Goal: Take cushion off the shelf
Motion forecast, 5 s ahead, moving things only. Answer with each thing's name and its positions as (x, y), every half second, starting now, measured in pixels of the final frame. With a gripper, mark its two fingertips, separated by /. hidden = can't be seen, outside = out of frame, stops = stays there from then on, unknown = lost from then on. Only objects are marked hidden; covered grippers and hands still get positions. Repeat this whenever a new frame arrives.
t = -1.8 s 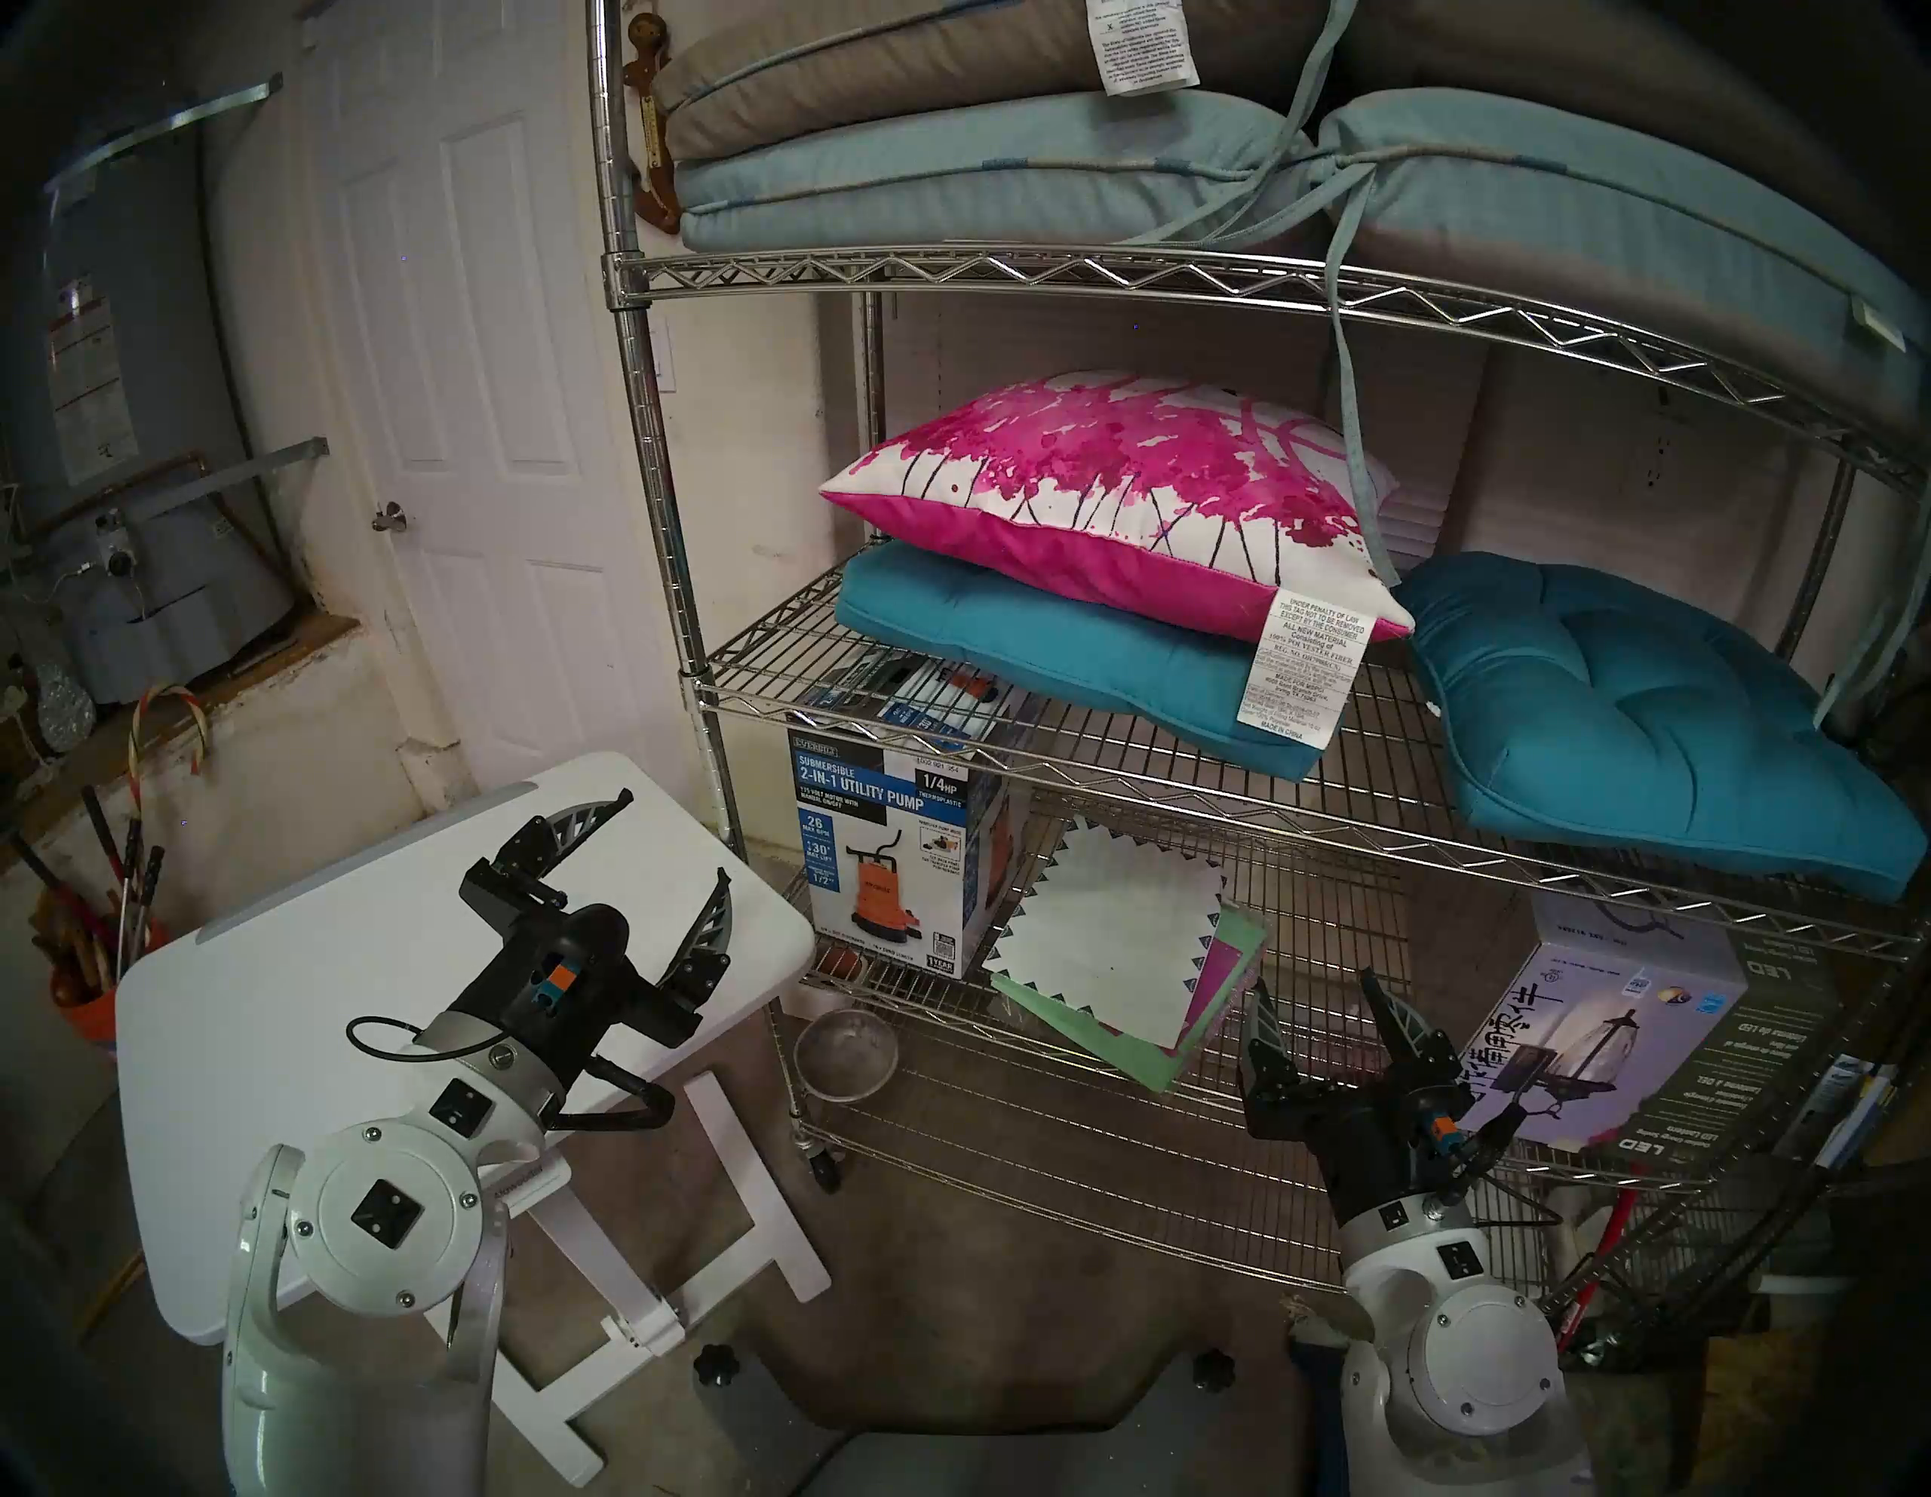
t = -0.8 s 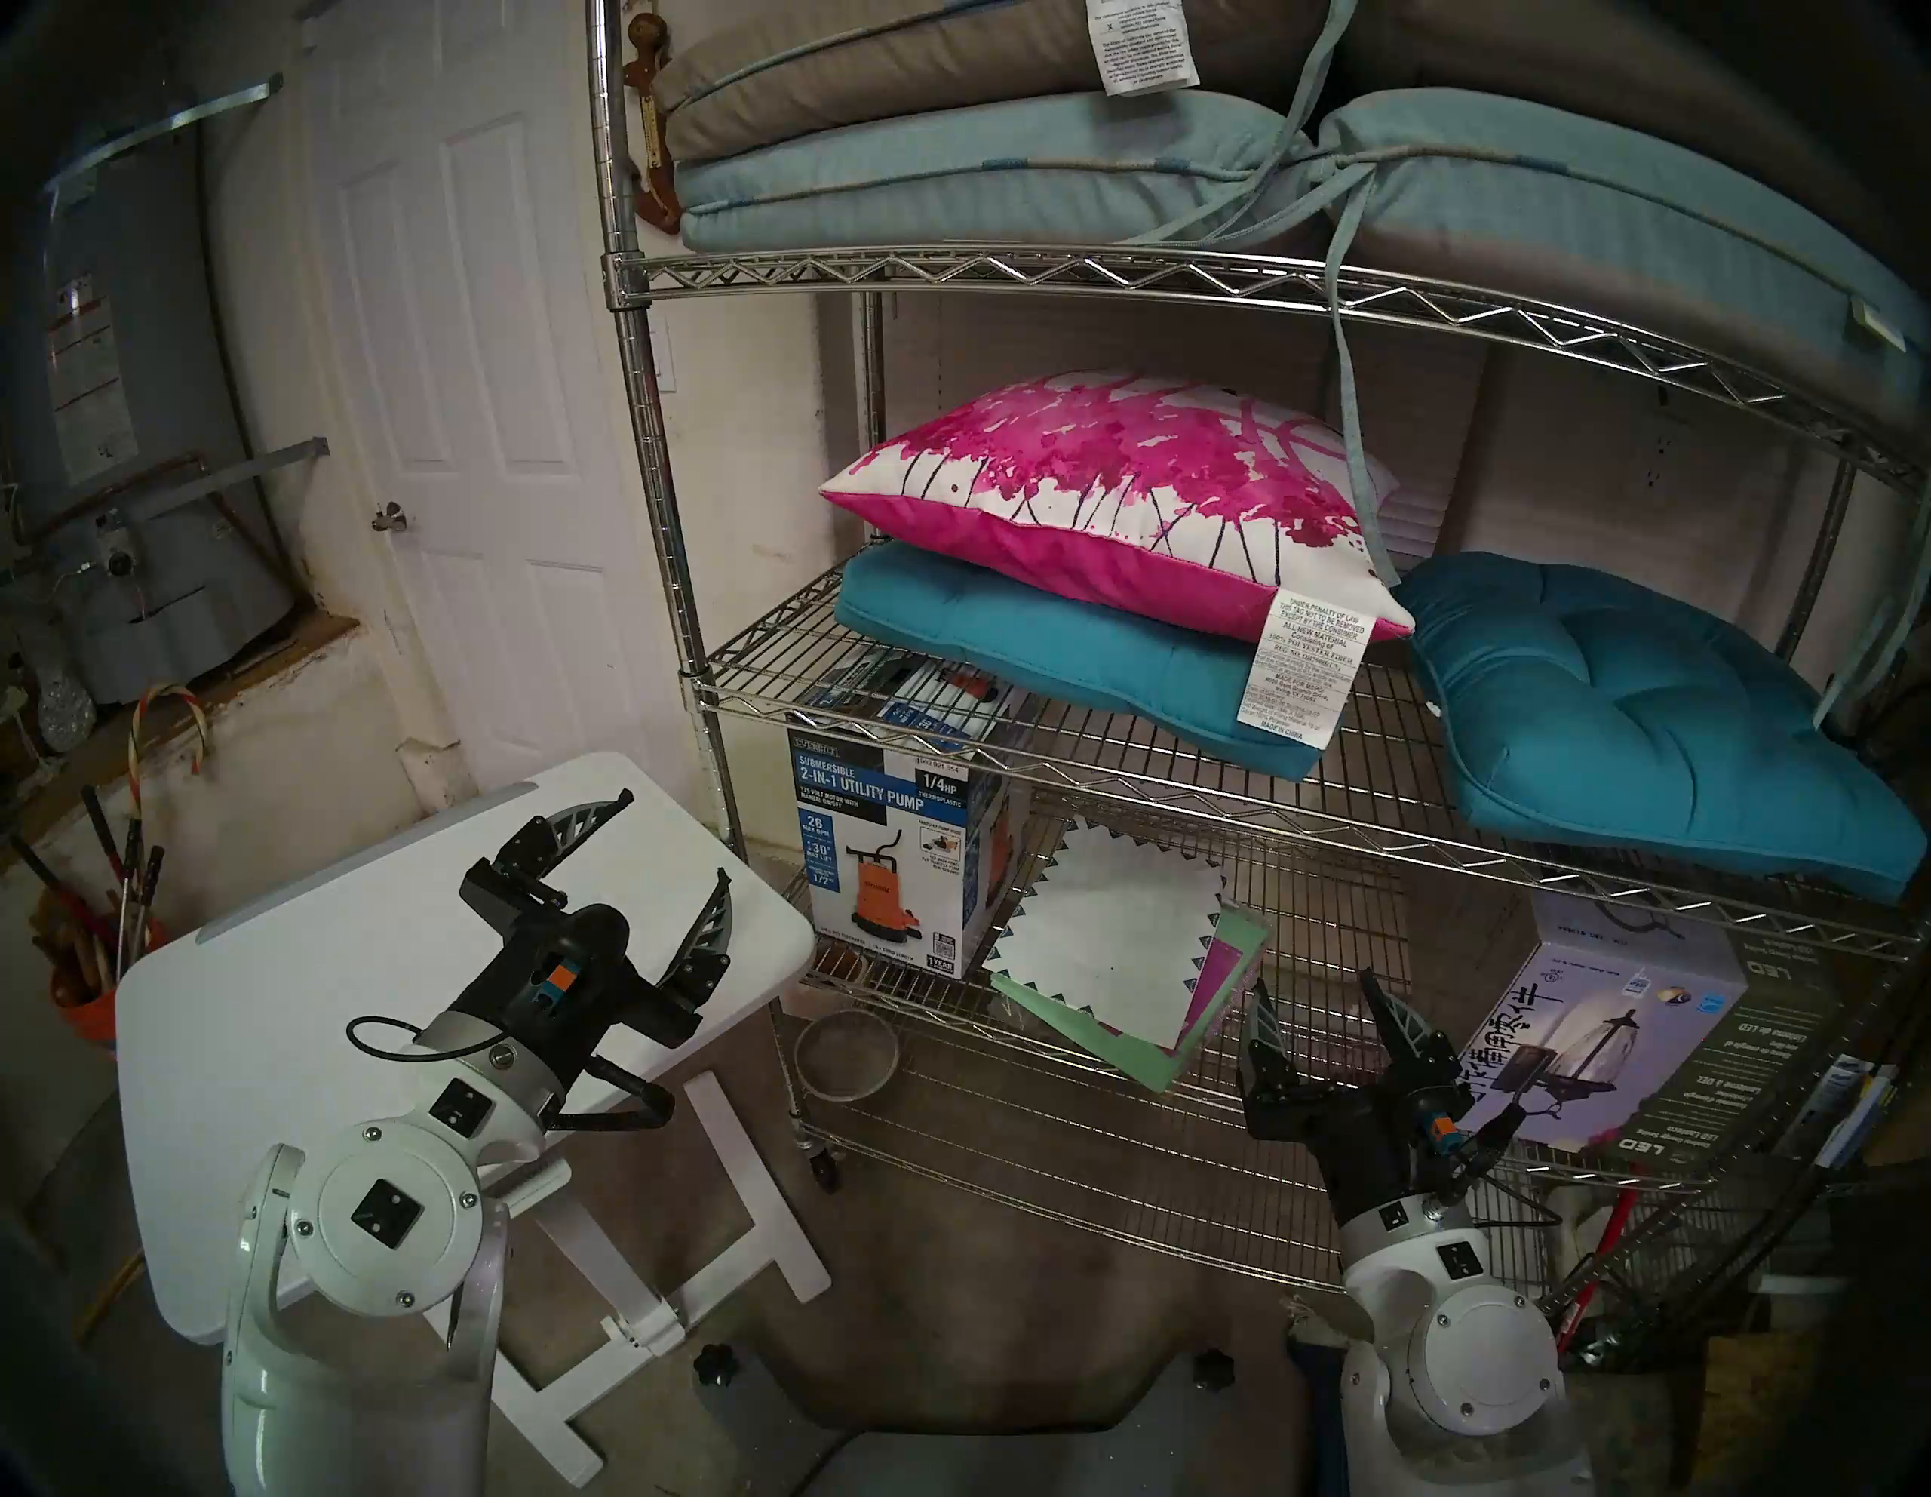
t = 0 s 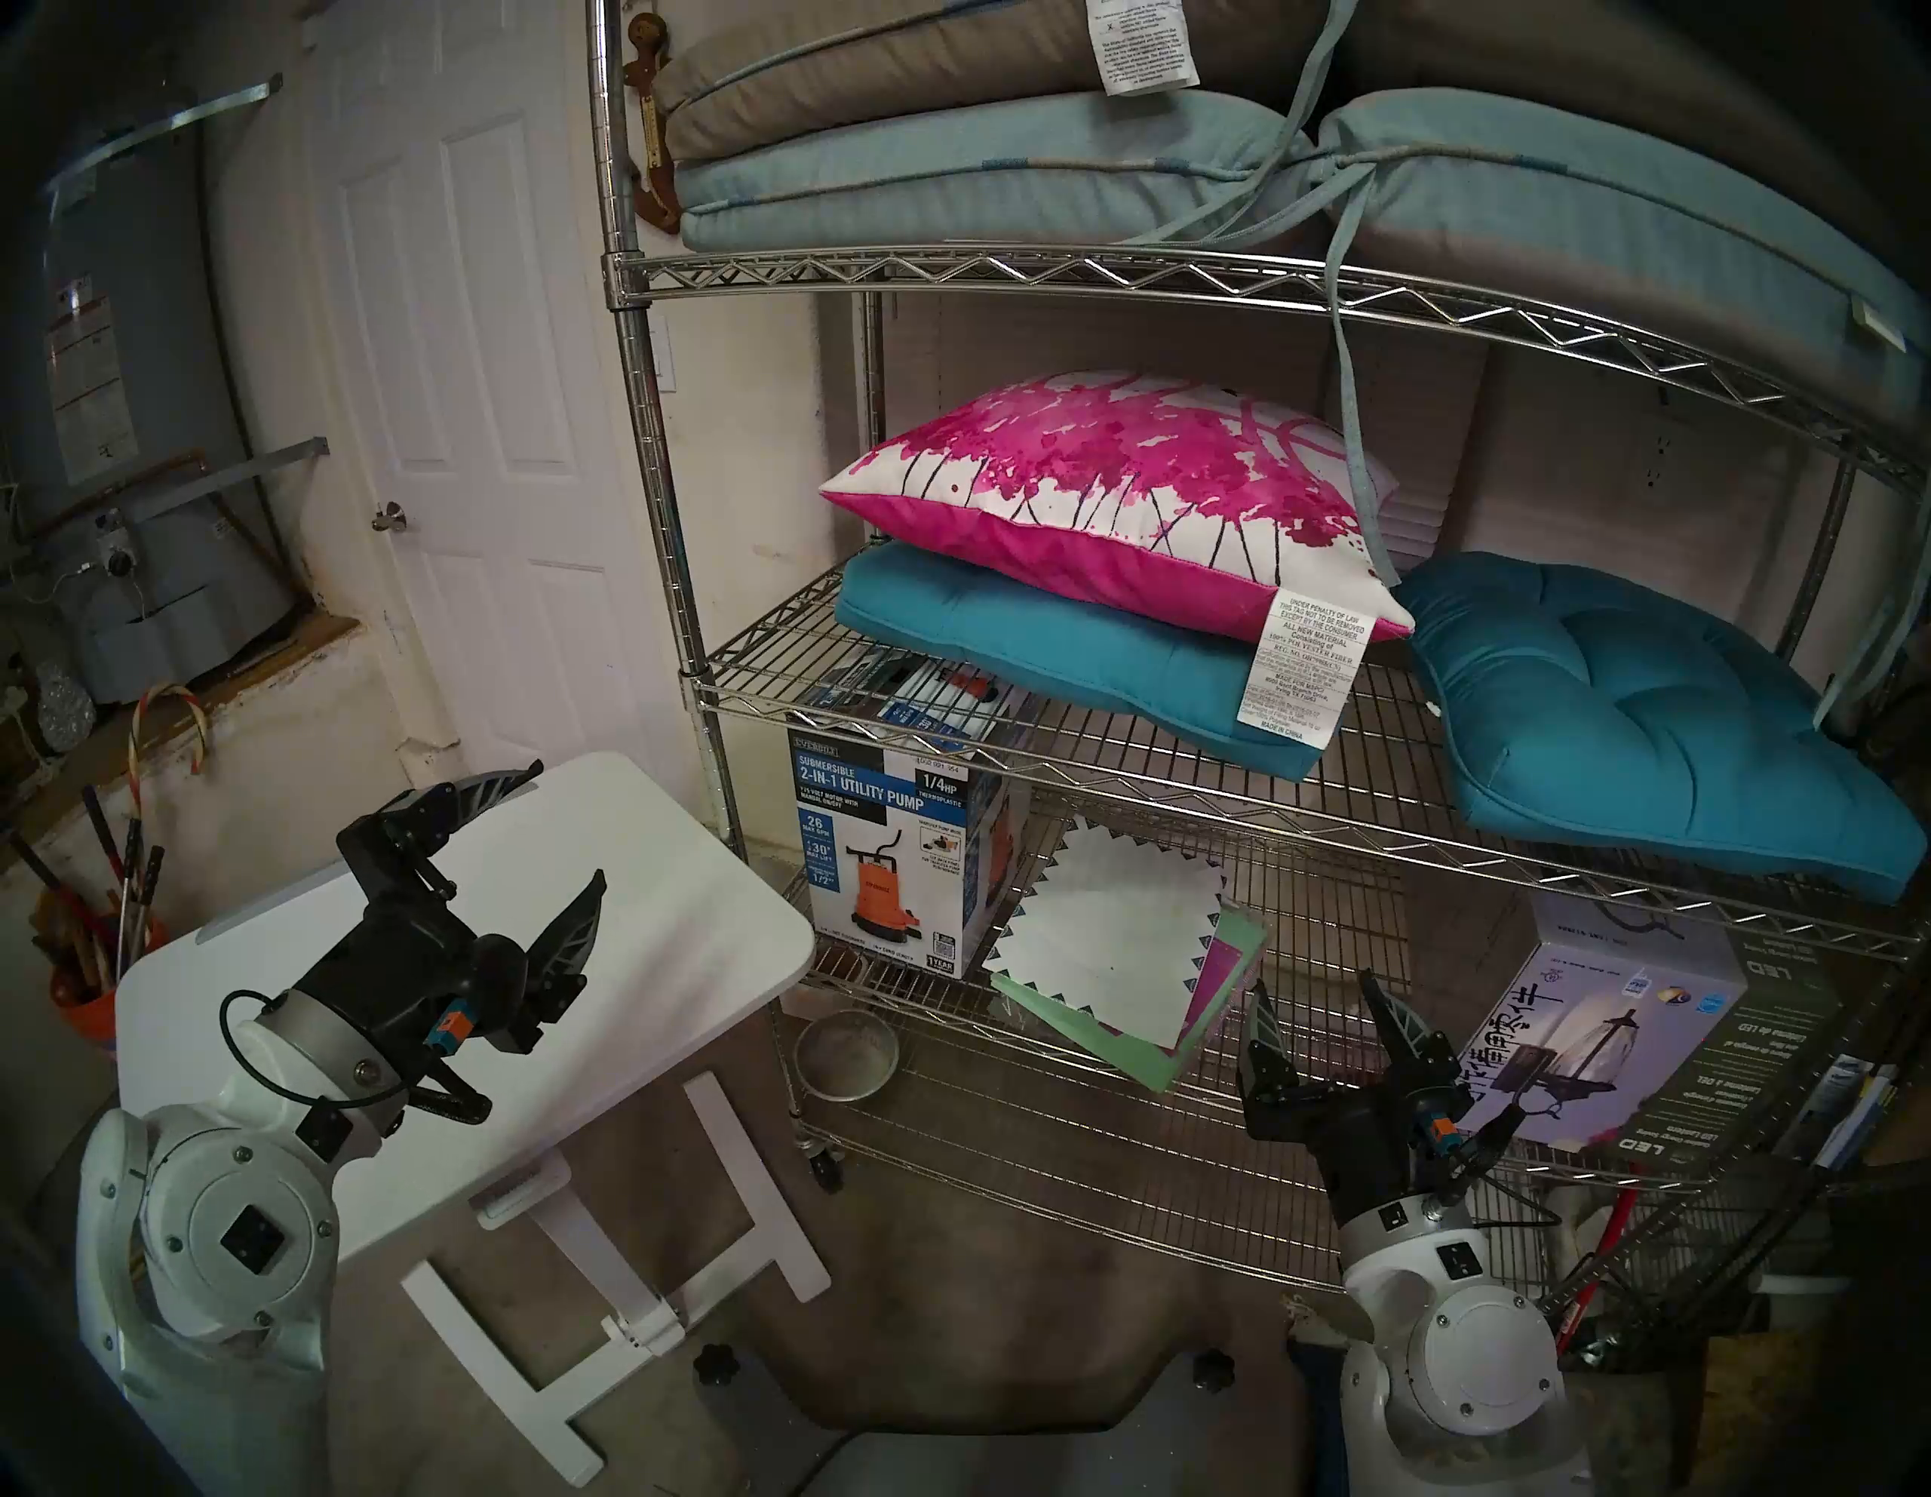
robot's left gripper: (531, 775)/(603, 878) (535, 701)/(590, 812) (586, 641)/(627, 751) (619, 583)/(651, 693) (653, 518)/(683, 631) (702, 506)/(729, 617) (723, 506)/(747, 608) (747, 487)/(767, 585) (797, 462)/(812, 558) (828, 426)/(840, 521) (871, 404)/(878, 498)

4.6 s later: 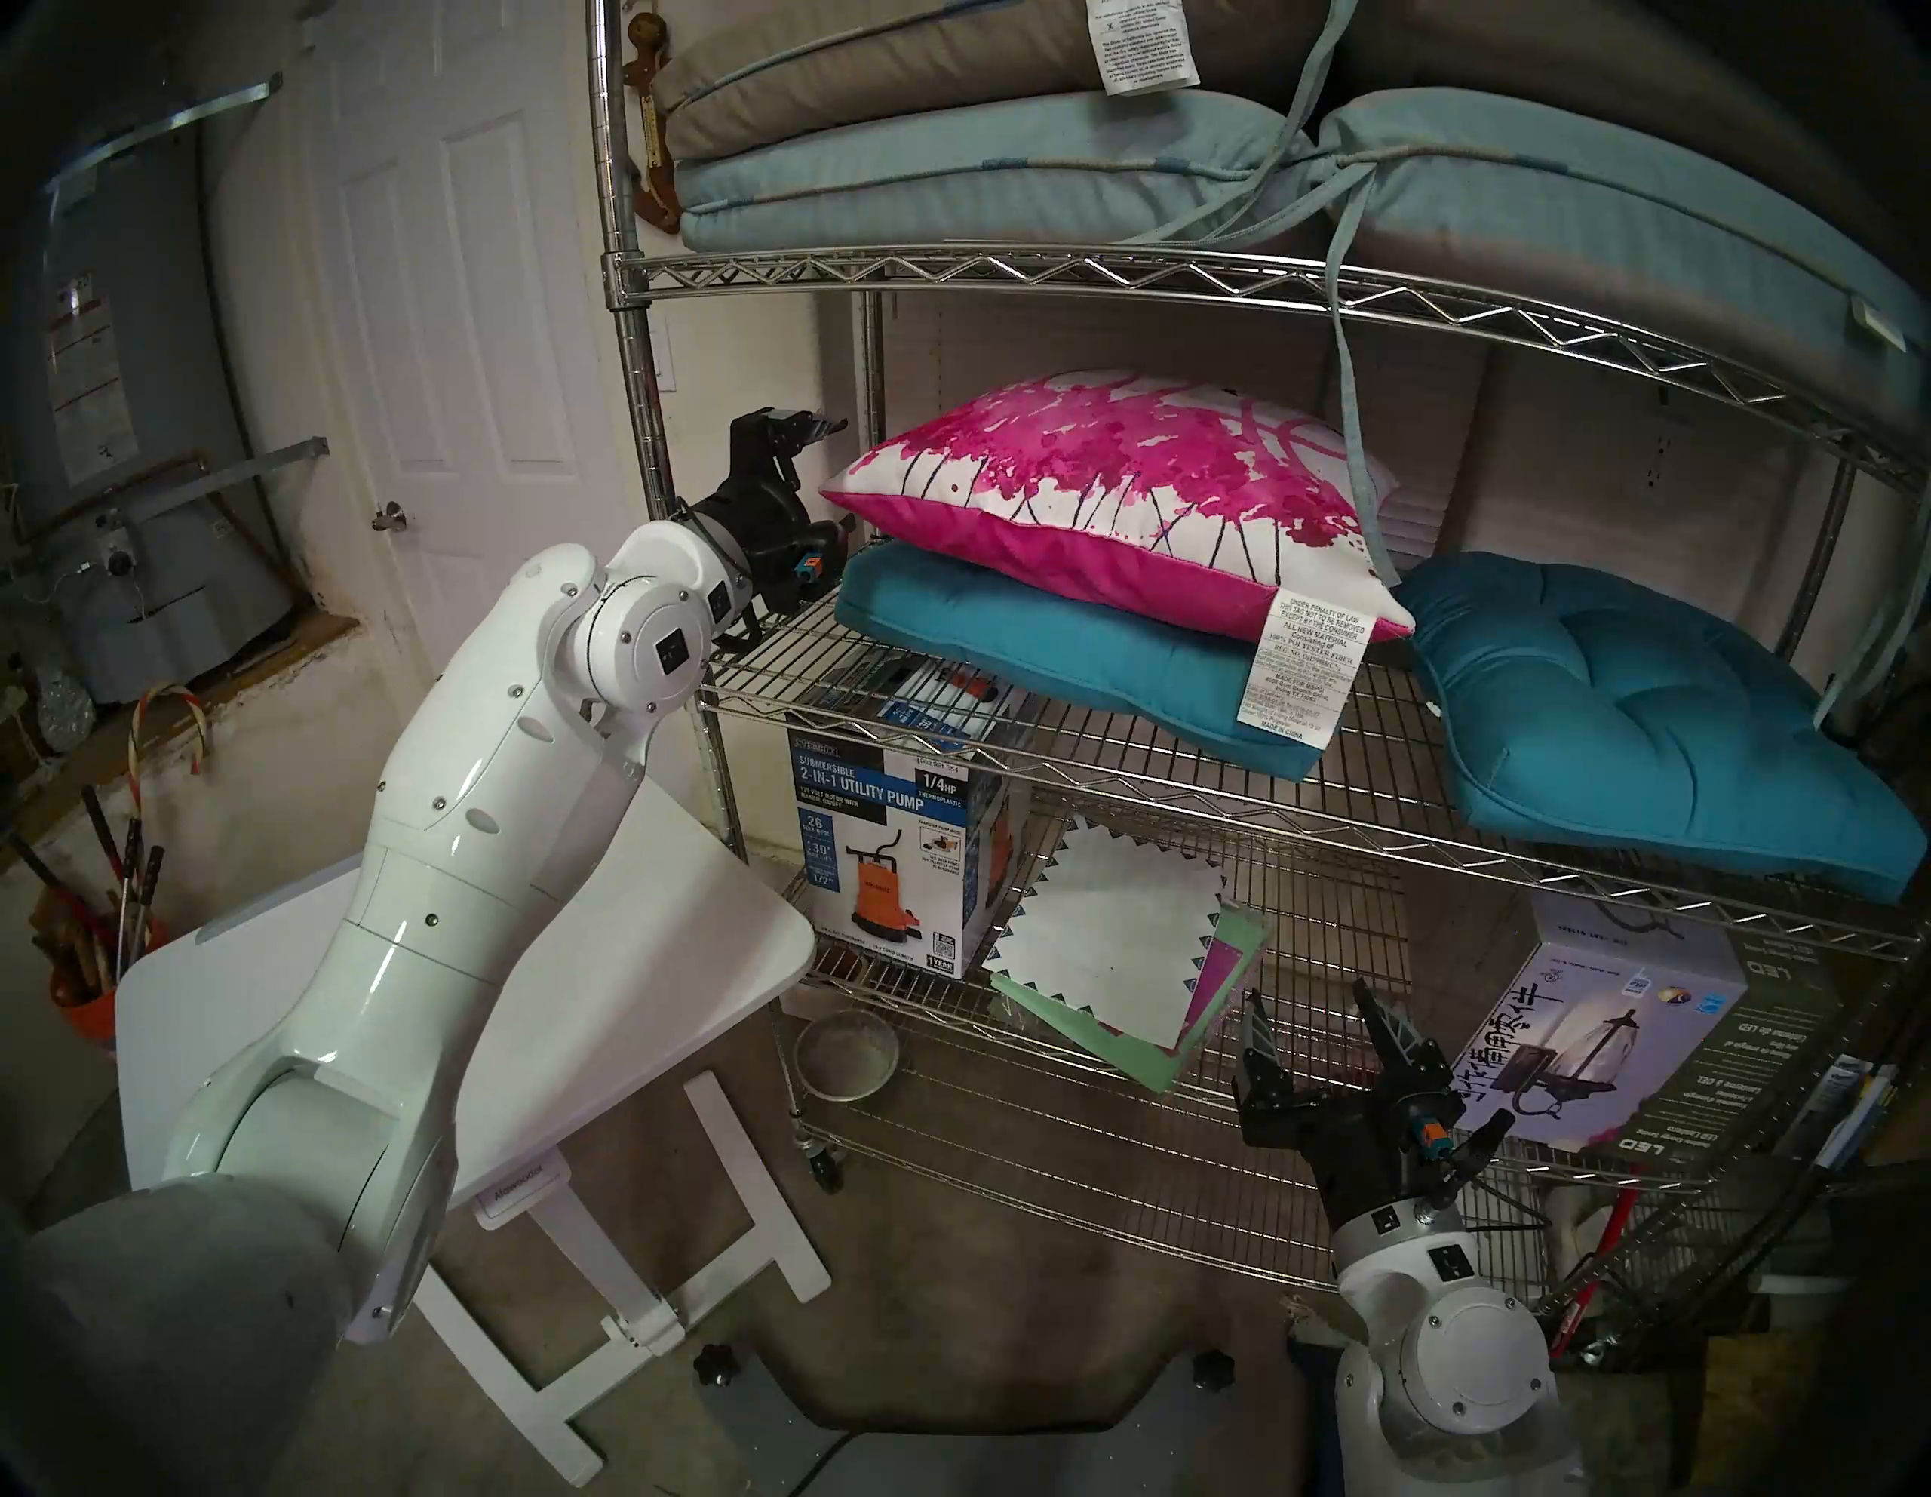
pink and white floral cushion: (1122, 504) (1129, 502) (1136, 500) (1146, 498) (1156, 496) (1164, 494) (1168, 496) stops
robot's left gripper: (835, 416)/(847, 511) (880, 404)/(886, 497) (913, 410)/(913, 499) (922, 401)/(918, 487) (930, 392)/(921, 476) (951, 344)/(938, 431) (969, 379)/(953, 462) (985, 373)/(969, 457) (985, 349)/(970, 435) (984, 346)/(969, 431) (1002, 356)/(980, 440)

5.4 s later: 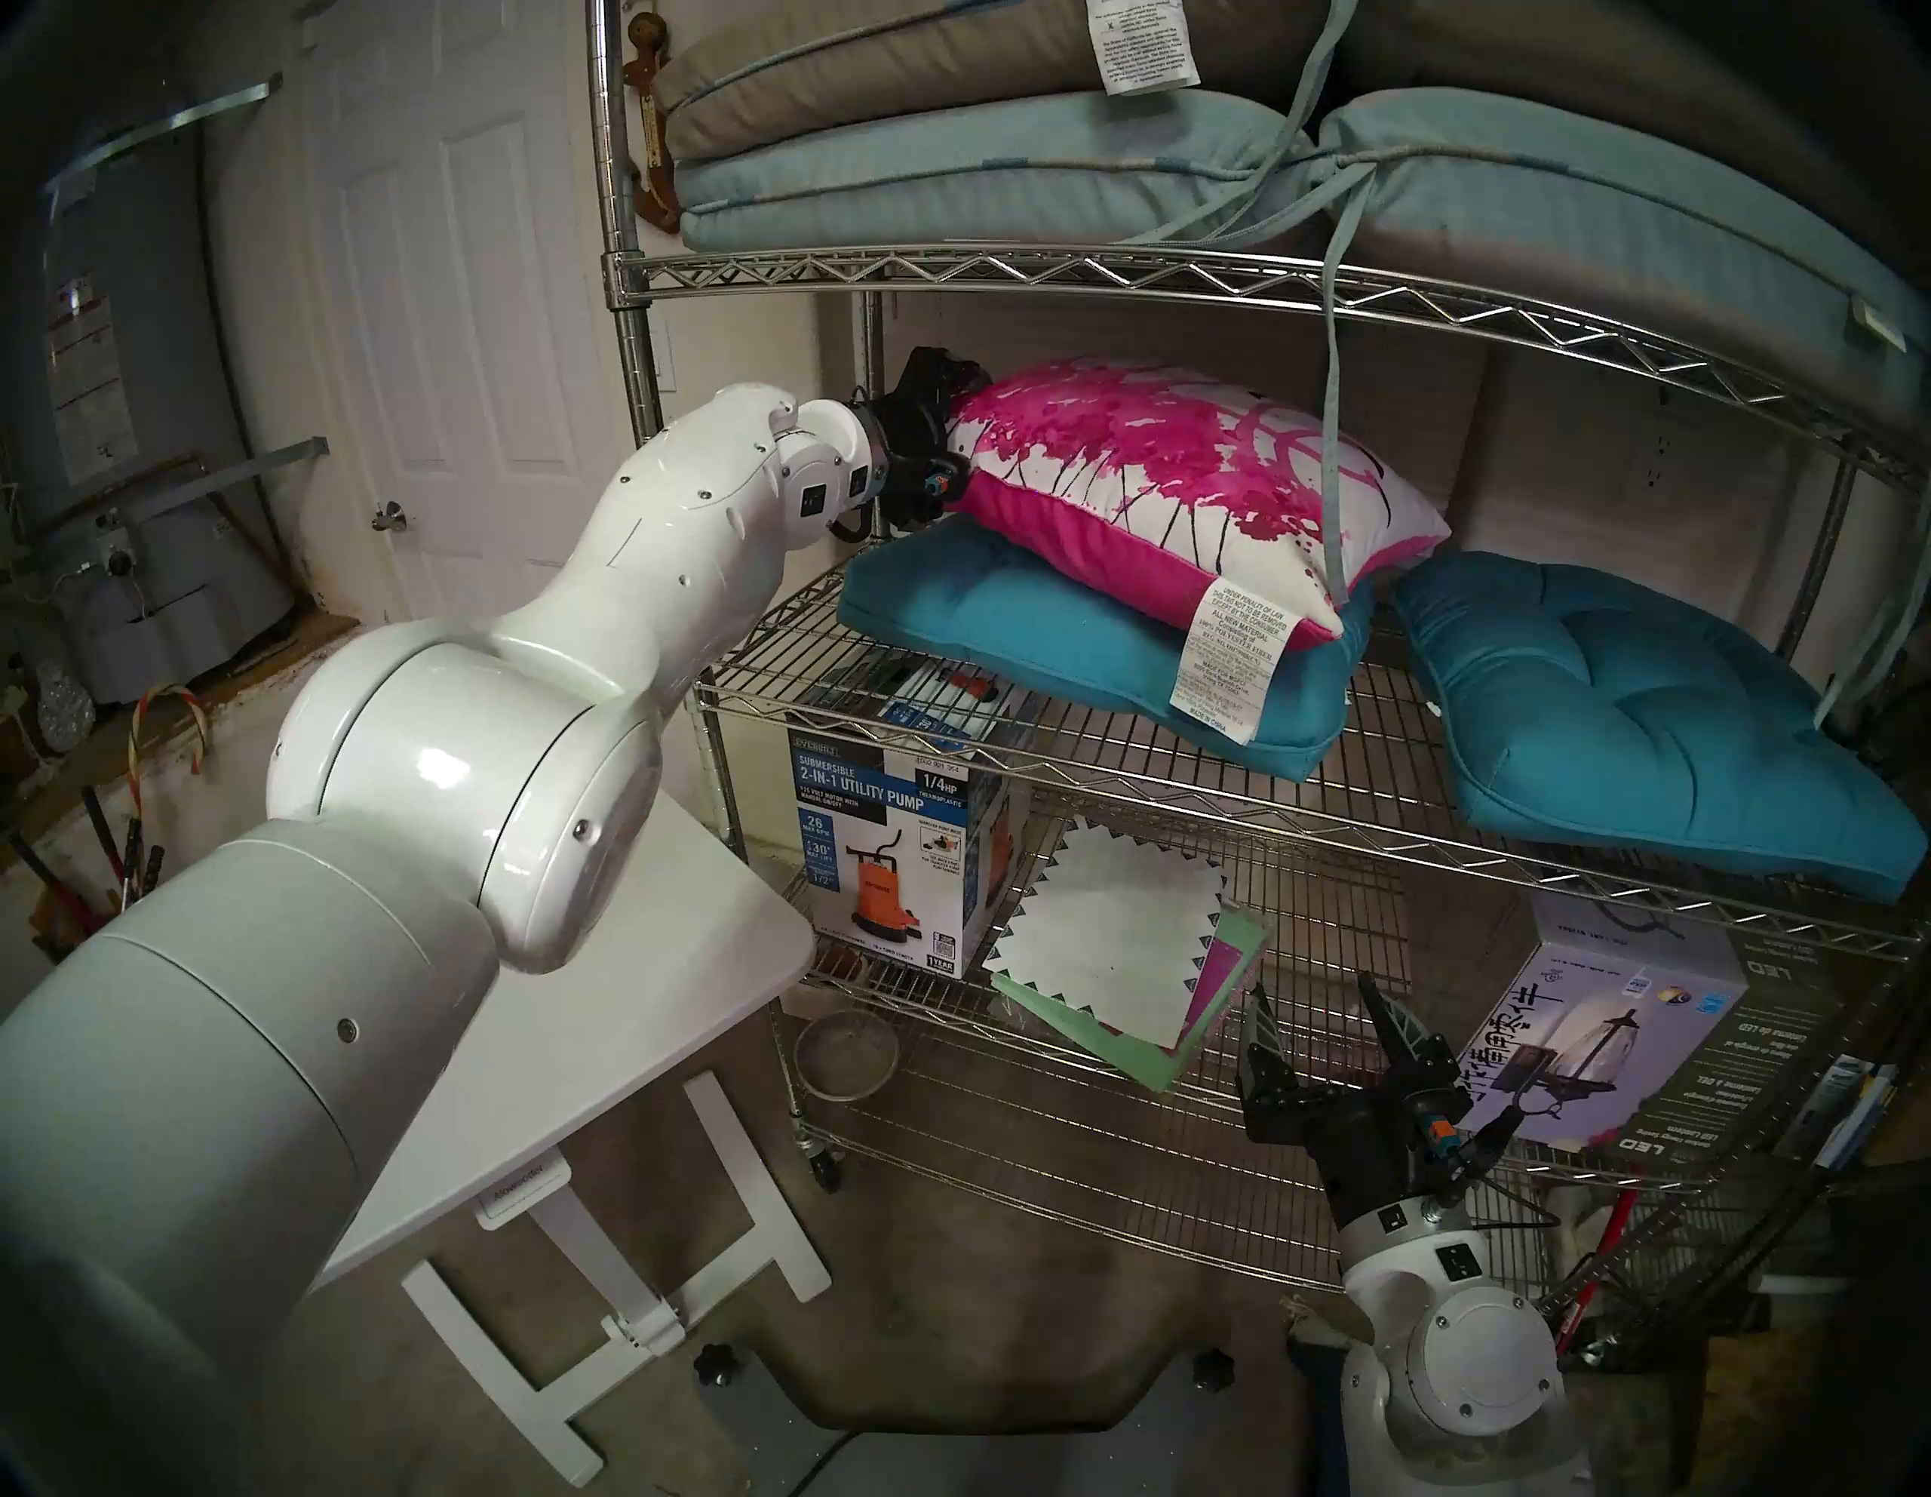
robot's right gripper: (1355, 985)/(1255, 987) (1355, 984)/(1255, 987) (1338, 926)/(1236, 944) (1291, 866)/(1194, 911) (1281, 791)/(1195, 844) (1319, 707)/(1237, 762) (1383, 654)/(1291, 712) (1340, 662)/(1261, 724) (1346, 620)/(1276, 682) (1329, 596)/(1265, 659) (1327, 566)/(1266, 630)

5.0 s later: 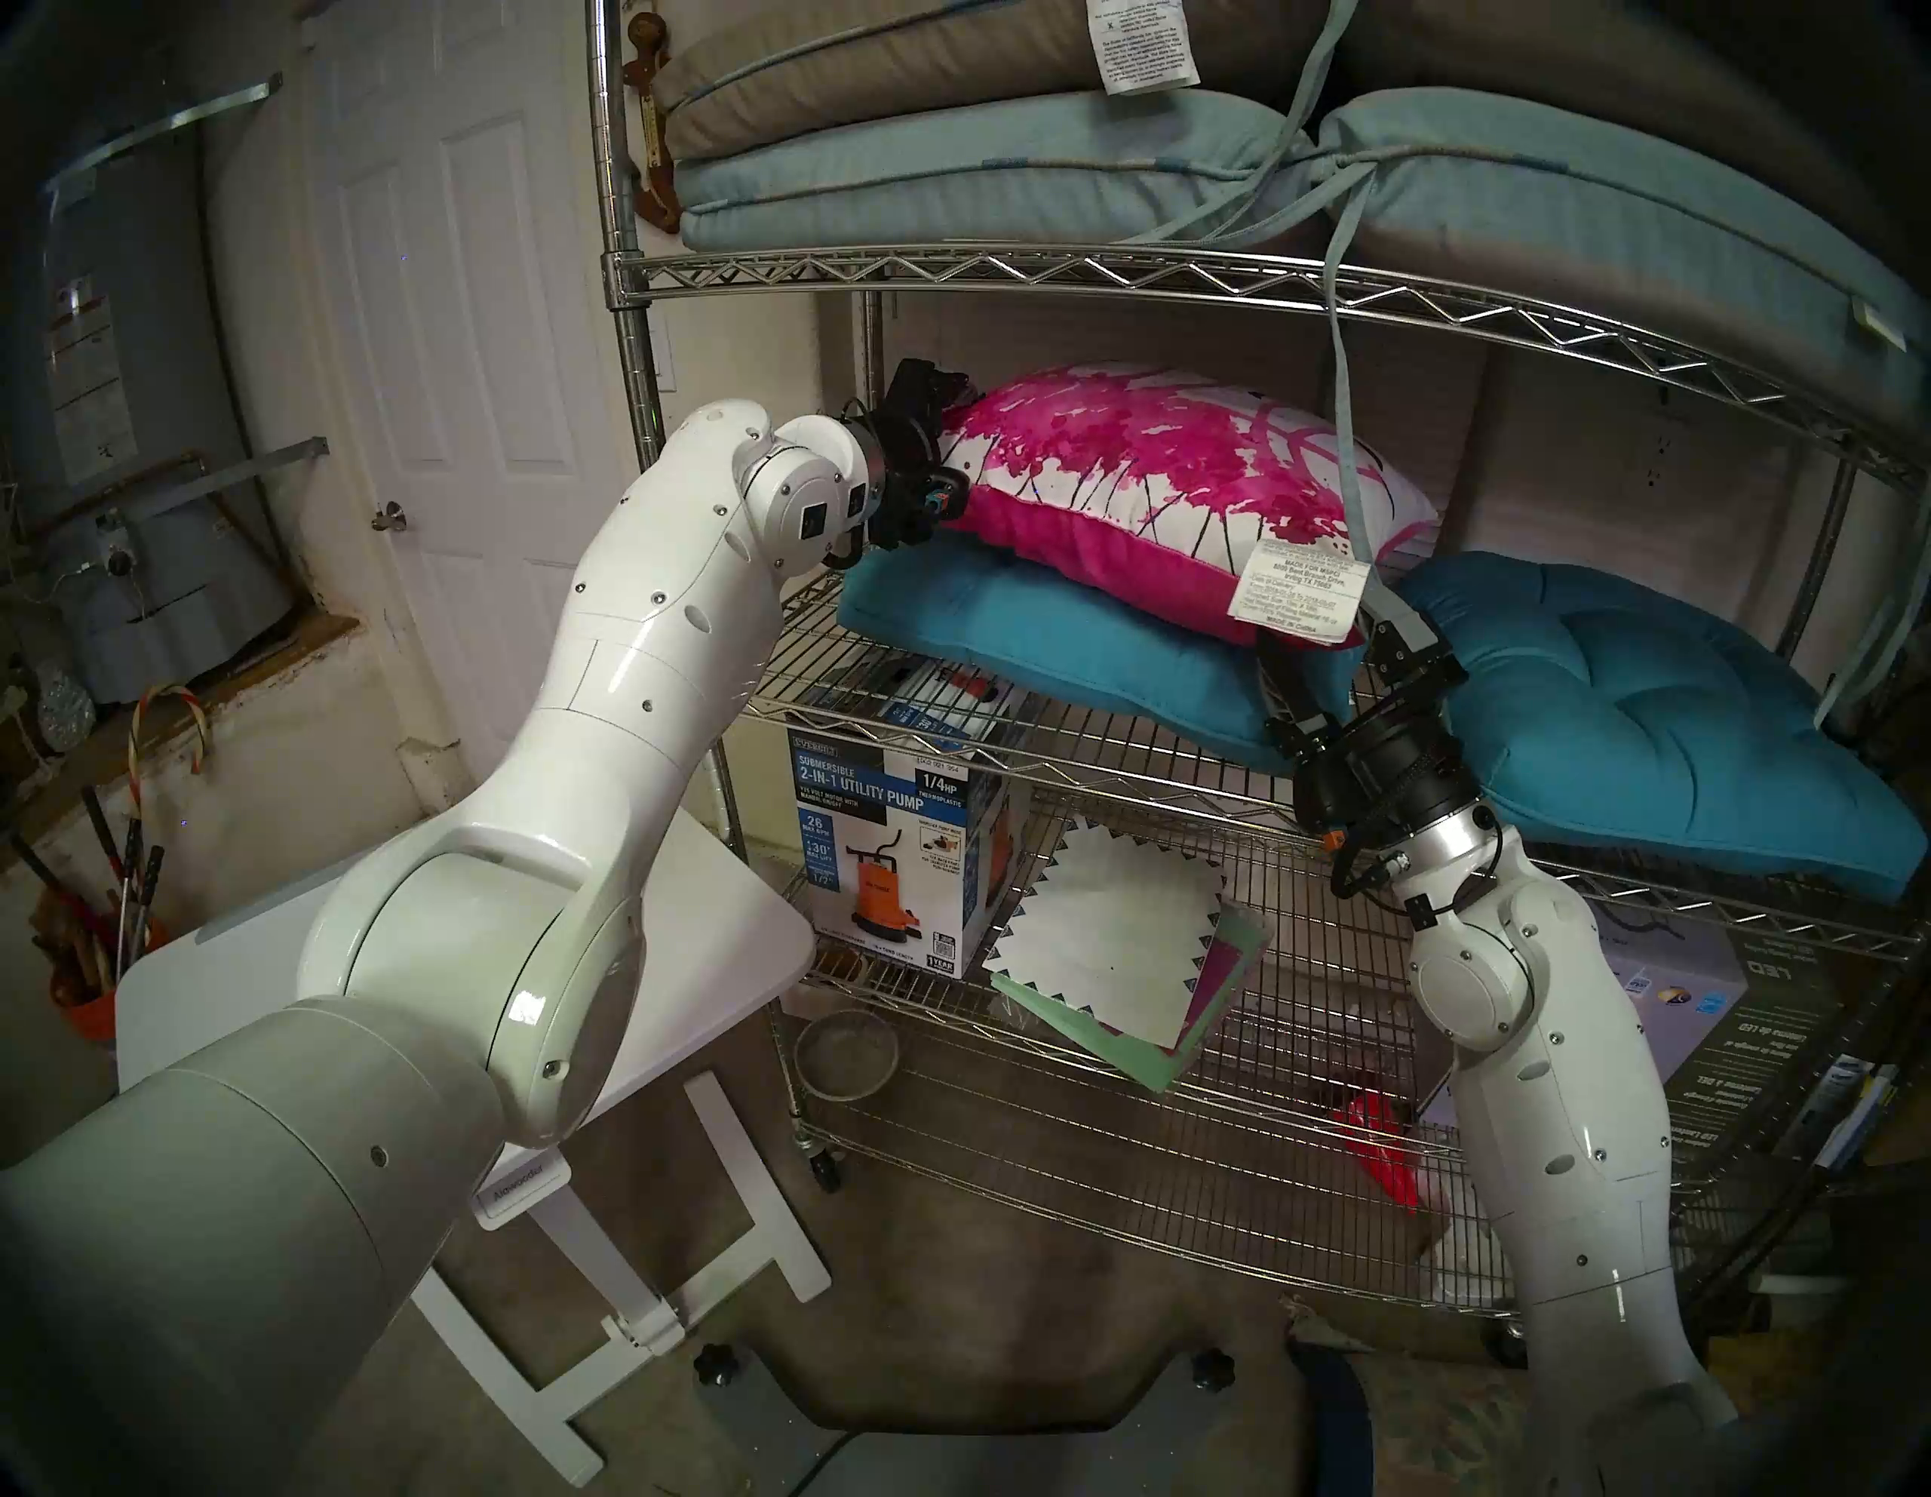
pink and white floral cushion: (1177, 501) (1177, 498) (1177, 500) (1177, 501) (1177, 501) (1177, 499) (1180, 498) (1187, 505) (1196, 512) (1206, 517) (1216, 522)
robot's left gripper: (979, 389)/(959, 478) (980, 390)/(959, 478) (980, 390)/(960, 478) (981, 389)/(960, 478) (981, 390)/(960, 478) (981, 389)/(960, 478) (981, 389)/(960, 478) (997, 395)/(975, 474) (999, 436)/(995, 446) (1007, 407)/(1004, 417) (1010, 380)/(1006, 391)
robot's right gripper: (1327, 566)/(1266, 630) (1340, 547)/(1277, 612) (1339, 548)/(1277, 612) (1349, 569)/(1294, 632) (1347, 568)/(1297, 635) (1352, 533)/(1304, 603) (1355, 517)/(1307, 591) (1341, 567)/(1296, 639) (1332, 633)/(1327, 639) (1325, 648)/(1319, 654) (1312, 668)/(1305, 674)

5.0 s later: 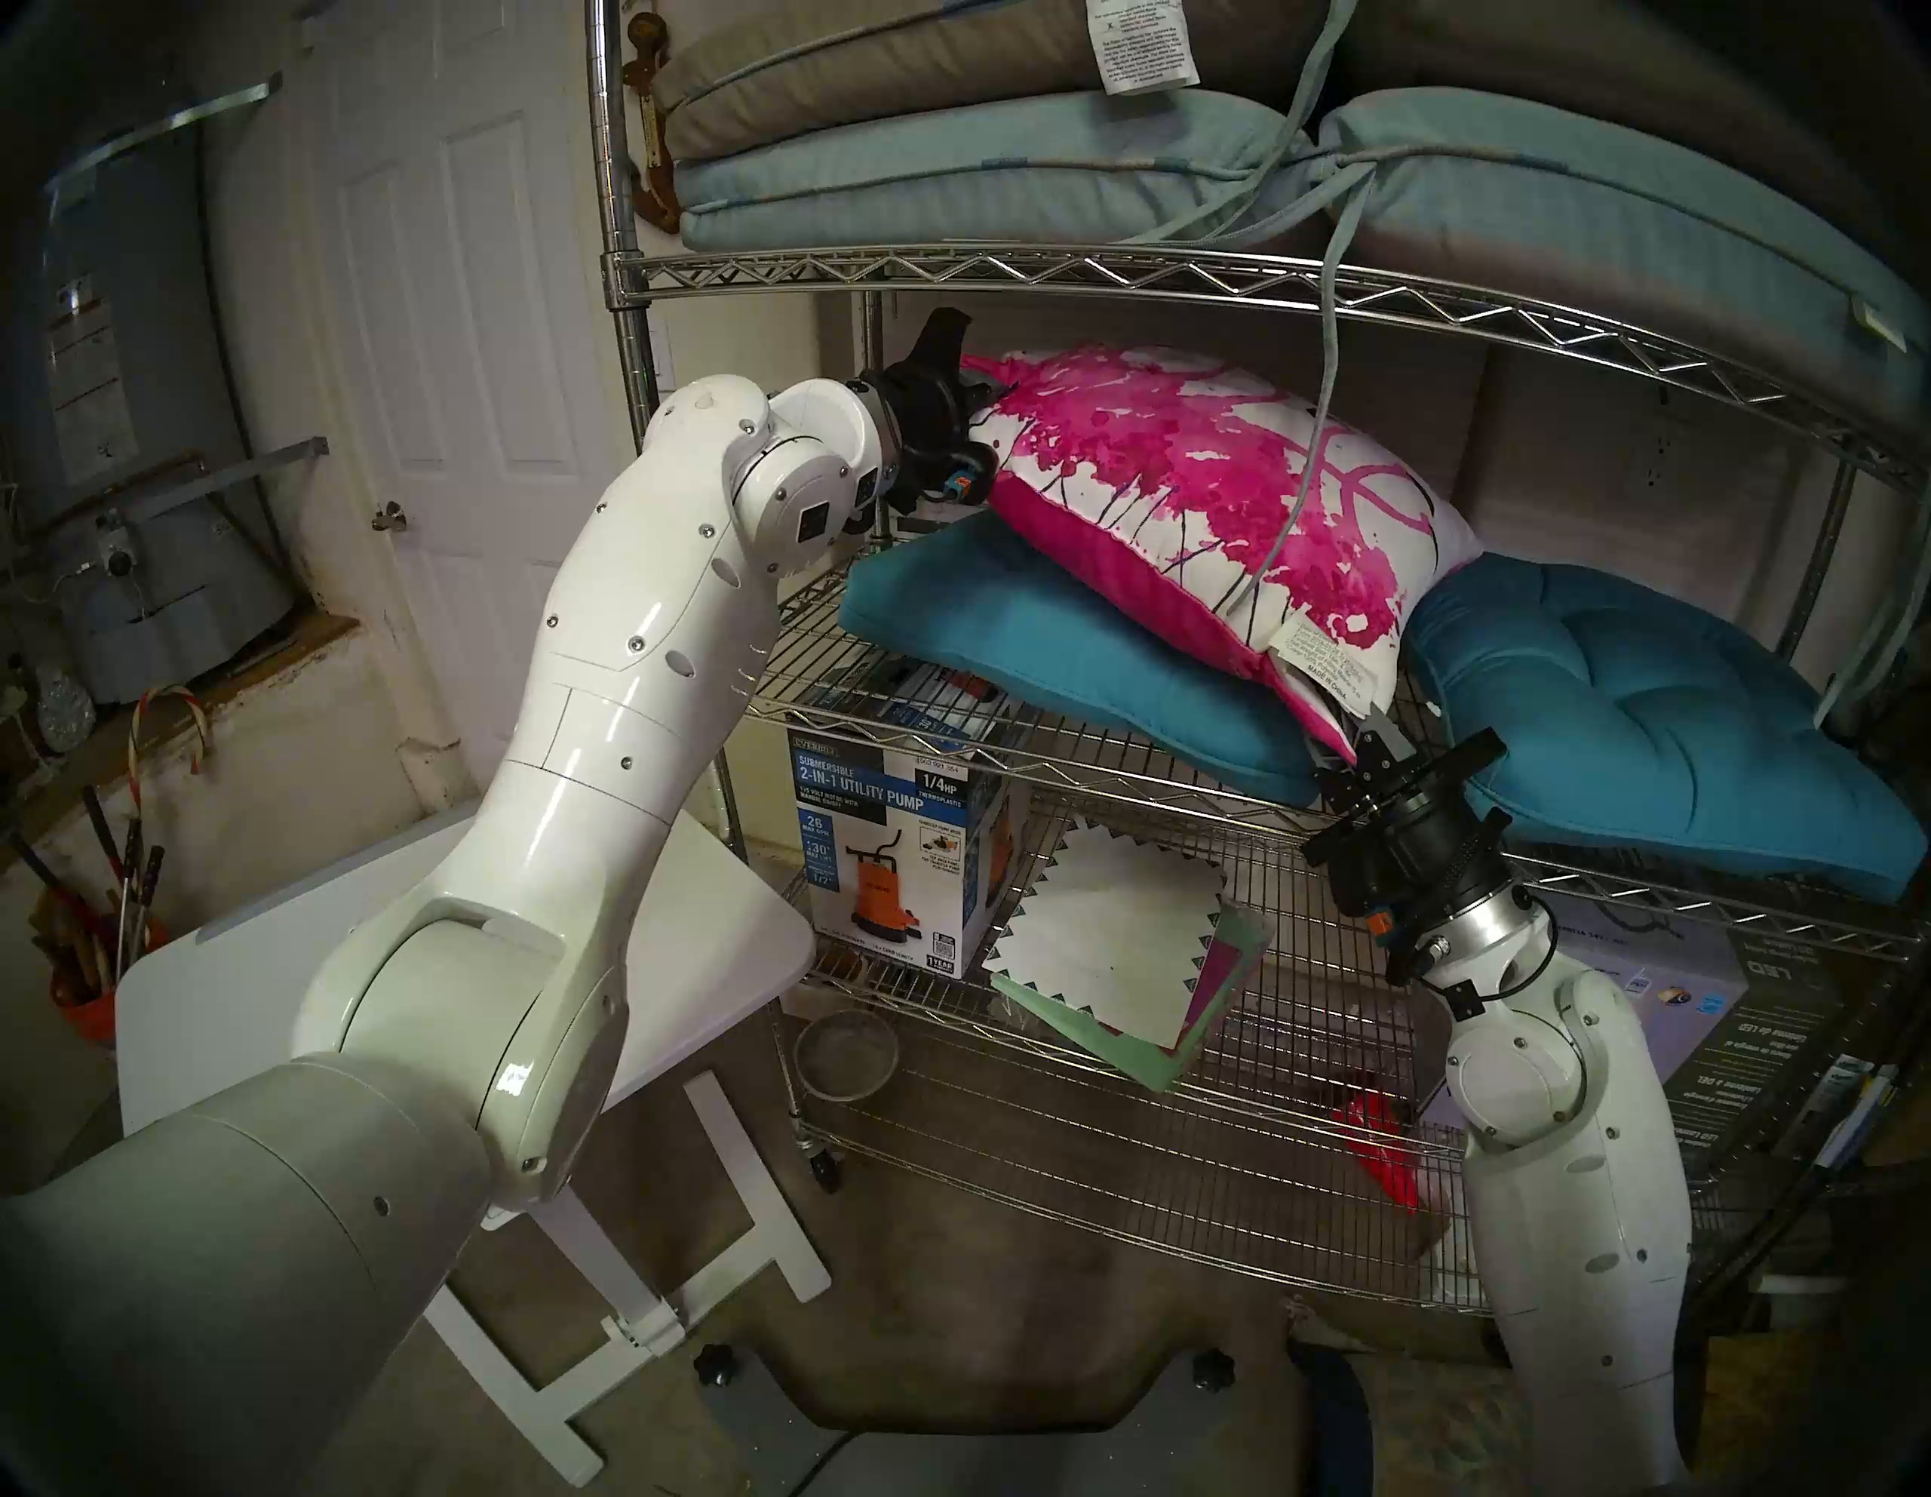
pink and white floral cushion: (1216, 522) (1211, 540) (1245, 555) (1264, 571) (1234, 588) (1192, 622) (1139, 637) (1086, 652) (1028, 664) (965, 674) (903, 684)
robot's left gripper: (1010, 380)/(1006, 391) (972, 396)/(968, 406) (1060, 382)/(1055, 394) (1077, 359)/(1071, 372) (990, 339)/(984, 353) (931, 308)/(925, 324) (869, 286)/(863, 303) (807, 270)/(801, 288) (752, 270)/(747, 288) (711, 262)/(706, 279) (661, 274)/(656, 291)
robot's right gripper: (1312, 668)/(1305, 674) (1282, 696)/(1274, 702) (1379, 734)/(1370, 740) (1411, 783)/(1400, 789) (1326, 835)/(1314, 842) (1223, 910)/(1210, 917) (1152, 973)/(1138, 981) (1092, 1002)/(1079, 1009) (1022, 1020)/(1010, 1028) (955, 1023)/(944, 1031) (900, 1036)/(890, 1045)

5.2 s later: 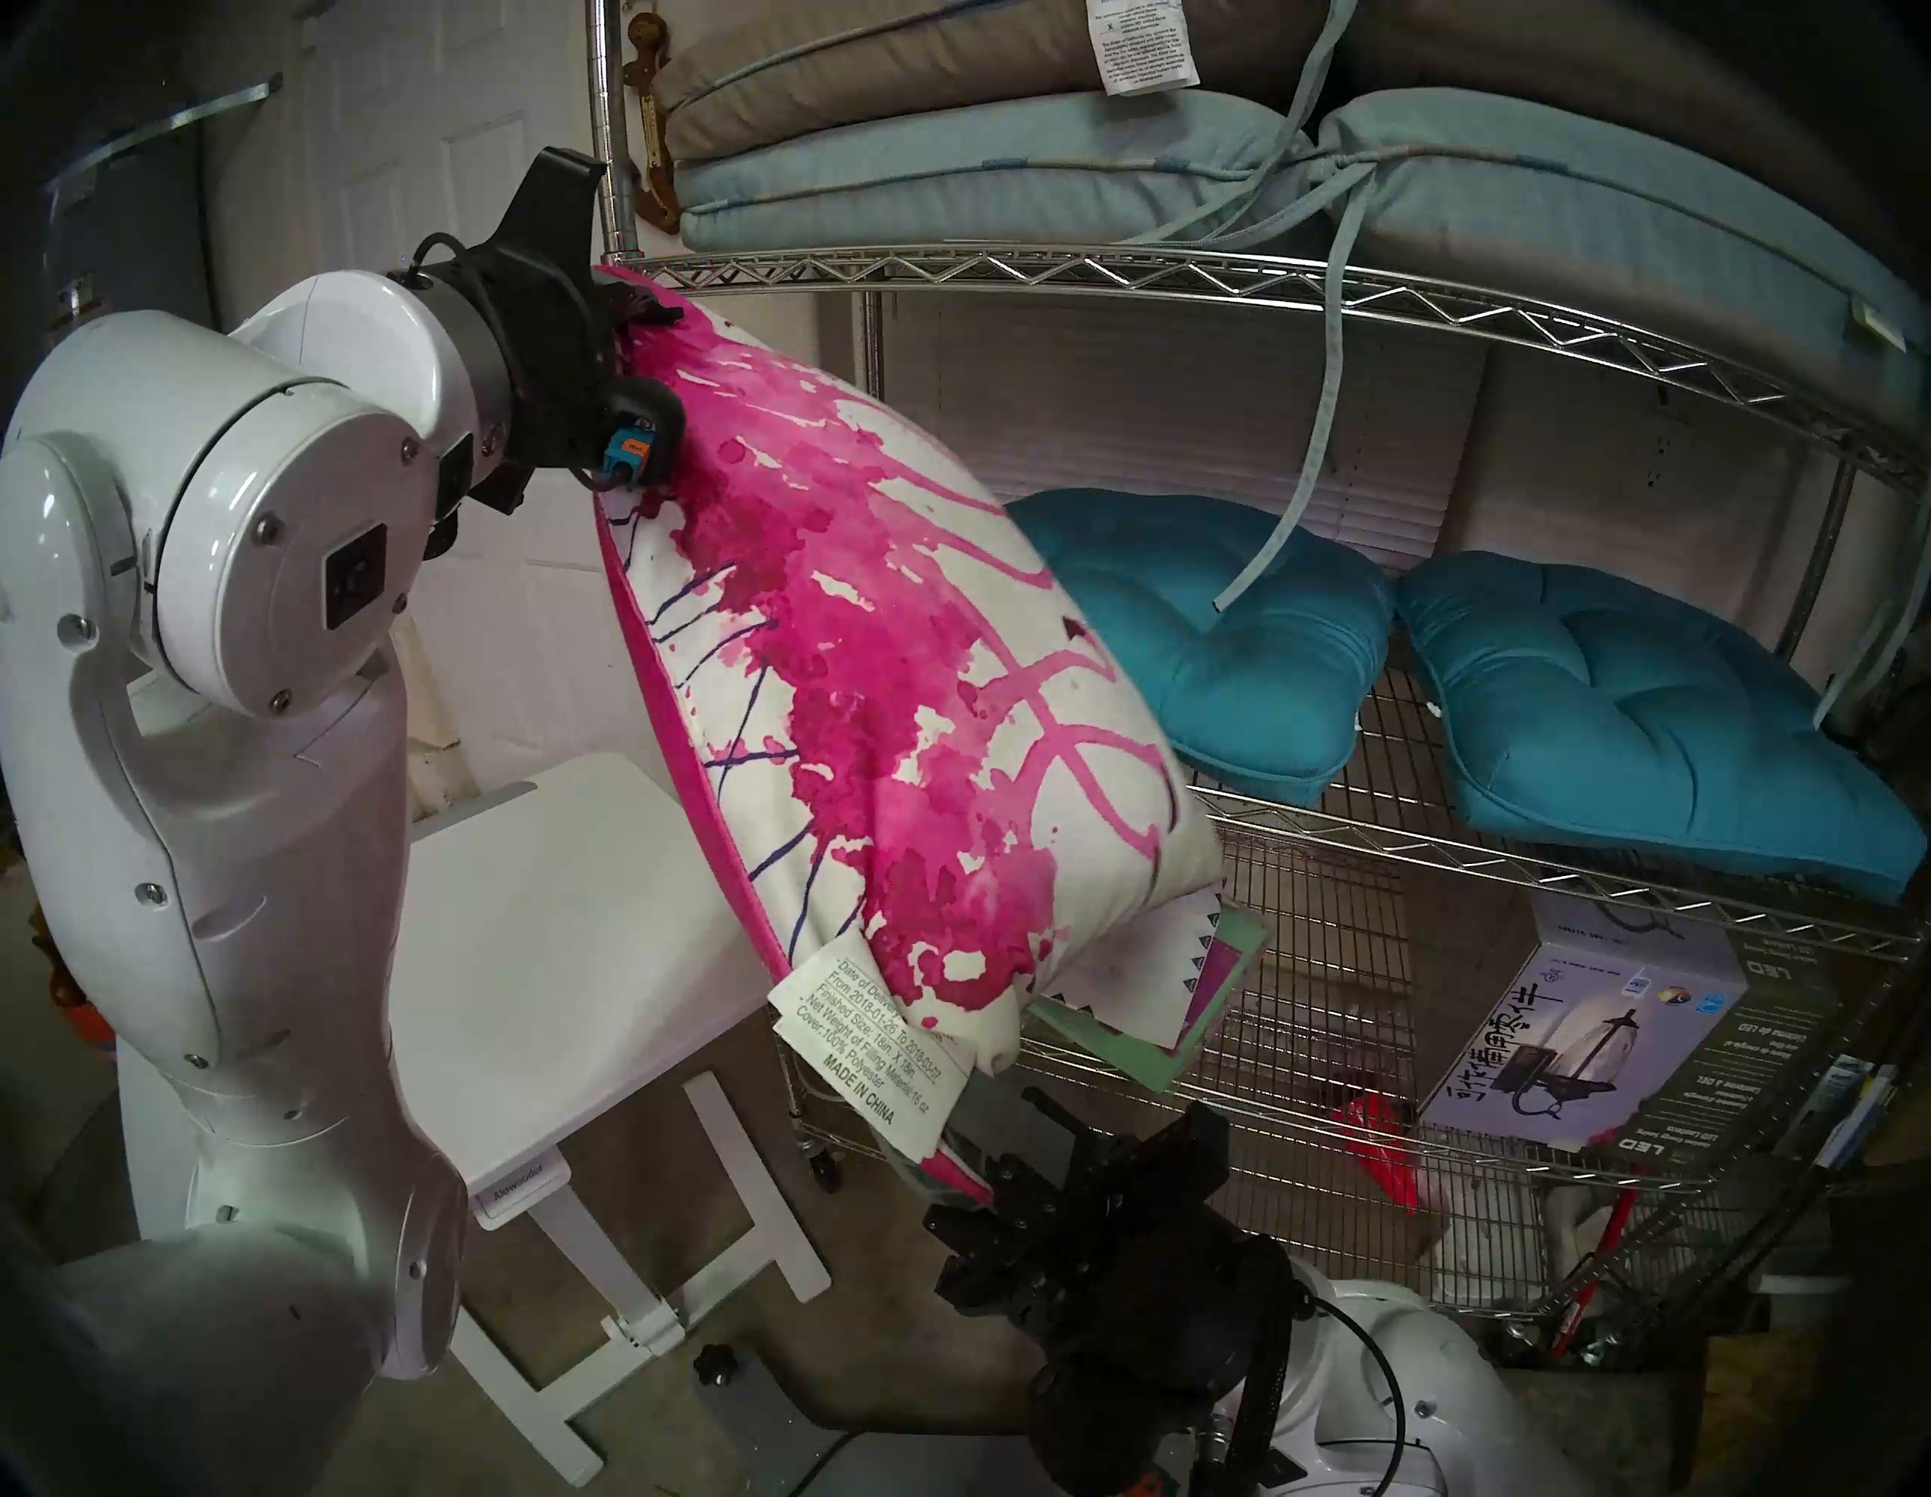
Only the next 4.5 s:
pink and white floral cushion: (878, 688) (812, 707) (747, 725) (691, 741) (678, 747) (656, 746) (631, 743) (443, 723) (255, 704) (36, 809)
robot's left gripper: (638, 286)/(633, 304) (586, 316)/(581, 333) (563, 331)/(557, 348) (538, 337)/(532, 353) (513, 338)/(507, 354) (451, 335)/(446, 352) (364, 337)/(359, 355) (284, 352)/(279, 370) outside outside
robot's right gripper: (878, 1044)/(869, 1053) (822, 1063)/(814, 1072) (768, 1085)/(762, 1094) (715, 1107)/(710, 1115) (681, 1114)/(677, 1123) (657, 1108)/(653, 1117) (632, 1104)/(628, 1113) (600, 1115)/(597, 1122) (605, 1179)/(581, 1279) (612, 1228)/(599, 1328)

